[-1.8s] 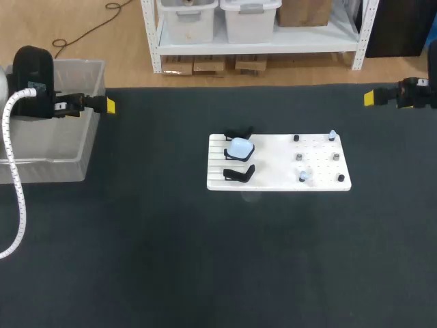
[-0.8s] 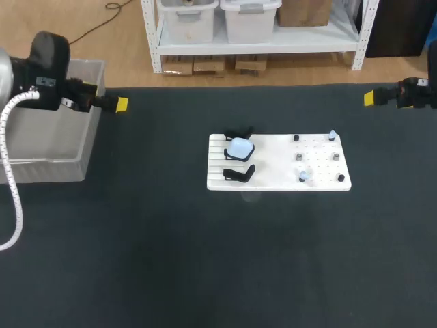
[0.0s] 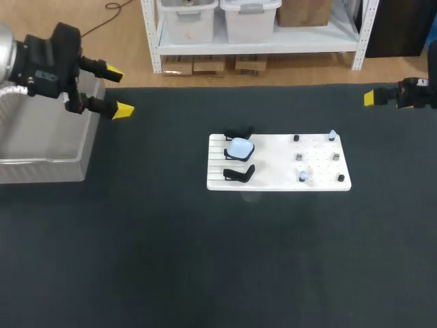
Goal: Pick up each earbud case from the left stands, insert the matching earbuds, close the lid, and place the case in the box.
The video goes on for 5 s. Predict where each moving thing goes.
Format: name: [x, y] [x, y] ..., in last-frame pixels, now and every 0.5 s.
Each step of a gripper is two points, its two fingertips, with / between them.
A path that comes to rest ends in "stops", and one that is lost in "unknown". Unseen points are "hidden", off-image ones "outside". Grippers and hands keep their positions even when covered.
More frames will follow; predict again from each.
robot's left gripper: [122, 79]/[131, 109] [156, 88]/[157, 118] [180, 100]/[179, 129] [197, 115]/[195, 144] [208, 122]/[208, 150] [217, 126]/[217, 155] [223, 135]/[223, 159] [230, 137]/[230, 158] [233, 139]/[233, 155] [235, 141]/[235, 154] [237, 143]/[237, 156]

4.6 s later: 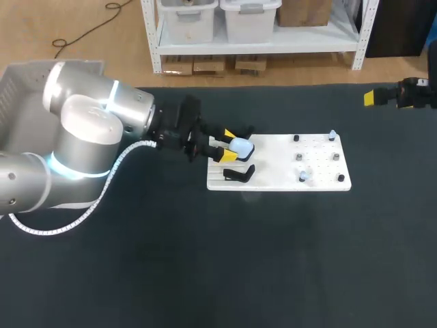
light blue earbud case: [240, 148] [240, 148] [240, 148] [235, 130] [233, 127] [232, 127] [231, 128] [234, 131] [236, 133] stops
robot's left gripper: [236, 142]/[235, 155] [238, 144]/[237, 155] [239, 146]/[239, 154] [235, 131]/[234, 139] [226, 120]/[226, 129] [226, 121]/[225, 130] [234, 130]/[234, 139] [237, 136]/[237, 145] stops
robot's right gripper: [367, 102]/[397, 104] [367, 102]/[397, 104] [367, 102]/[397, 104] [367, 102]/[397, 104] [367, 102]/[397, 104] [367, 102]/[397, 104] [367, 102]/[397, 104] [338, 117]/[367, 109] [301, 133]/[331, 119] [274, 139]/[305, 124] [259, 149]/[291, 134]

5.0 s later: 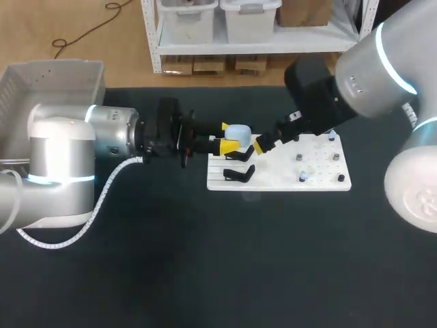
robot's right gripper: [259, 149]/[291, 134] [249, 149]/[281, 134] [243, 146]/[276, 133] [243, 145]/[275, 134] [243, 142]/[276, 131] [245, 135]/[278, 124] [263, 114]/[296, 100] [313, 118]/[346, 95] [326, 133]/[357, 107] [326, 129]/[346, 118] [320, 133]/[348, 125]

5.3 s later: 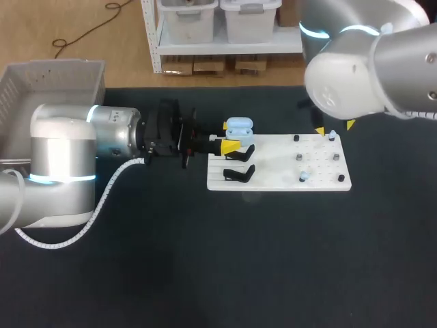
light blue earbud: [333, 135] [333, 135] hidden hidden hidden hidden hidden hidden [322, 115] [307, 121] [287, 123]
robot's right gripper: [325, 133]/[346, 128] [325, 137]/[342, 132] [326, 137]/[341, 131] [329, 137]/[341, 132] [330, 138]/[341, 133] [331, 138]/[340, 134] [332, 138]/[339, 135] [331, 129]/[338, 126] [329, 117]/[337, 115] [294, 129]/[303, 127] [288, 127]/[297, 125]

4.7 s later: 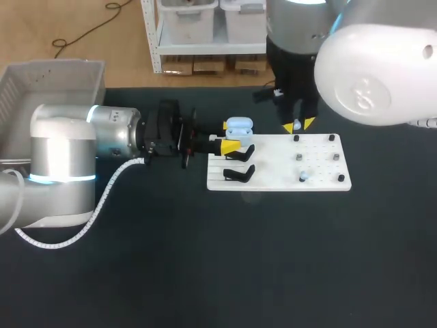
light blue earbud case: [239, 133] [239, 133] [244, 138] [247, 138] [248, 136] [246, 137] stops
light blue earbud: [297, 125] [281, 121] [267, 119] [262, 120] [257, 122] [252, 128] [250, 130] [248, 130] [248, 131] stops
robot's left gripper: [241, 133]/[240, 142] [241, 133]/[240, 142] [244, 140]/[243, 149] [249, 137]/[249, 146] [250, 137]/[249, 146] [247, 138]/[246, 147] stops
robot's right gripper: [293, 129]/[302, 127] [277, 124]/[286, 123] [261, 121]/[270, 121] [261, 122]/[270, 122] [255, 125]/[263, 126] [252, 130]/[260, 132] [250, 131]/[257, 133] [248, 131]/[255, 132] [247, 133]/[255, 134] stops

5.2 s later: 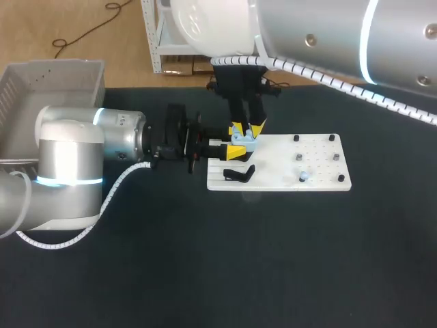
light blue earbud case: [244, 138] [244, 138] [244, 138] [244, 138] [242, 140] [234, 148] [230, 146] stops
light blue earbud: [249, 135] [250, 137] [250, 138] [250, 138] [248, 140] [240, 148] [236, 146] stops
robot's left gripper: [245, 139]/[245, 148] [245, 139]/[245, 148] [245, 139]/[245, 148] [245, 139]/[245, 148] [244, 142]/[243, 151] [235, 149]/[235, 158] [231, 147]/[231, 156] stops
robot's right gripper: [248, 135]/[256, 137] [236, 120]/[254, 123] [258, 130]/[280, 131] [298, 148]/[319, 150] [305, 158]/[324, 162] [307, 167]/[327, 170] [303, 169]/[323, 172] [303, 168]/[323, 173] [301, 172]/[321, 176] [301, 174]/[317, 177] [302, 174]/[316, 178]

